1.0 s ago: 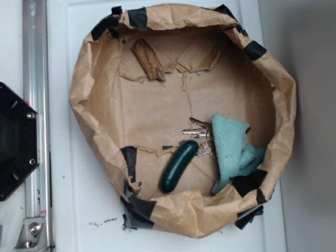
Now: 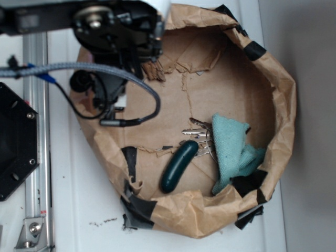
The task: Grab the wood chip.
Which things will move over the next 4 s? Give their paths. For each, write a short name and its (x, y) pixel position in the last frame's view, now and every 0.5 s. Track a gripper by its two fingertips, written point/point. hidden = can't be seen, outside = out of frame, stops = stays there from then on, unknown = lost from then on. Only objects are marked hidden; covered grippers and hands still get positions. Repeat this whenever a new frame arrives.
black robot gripper: (101, 66)/(143, 69) (108, 83)/(148, 90) (140, 76)/(176, 93) (137, 66)/(173, 82) (130, 52)/(166, 67) (135, 54)/(169, 67) (140, 57)/(167, 68) (147, 62)/(161, 68) (147, 61)/(161, 67)

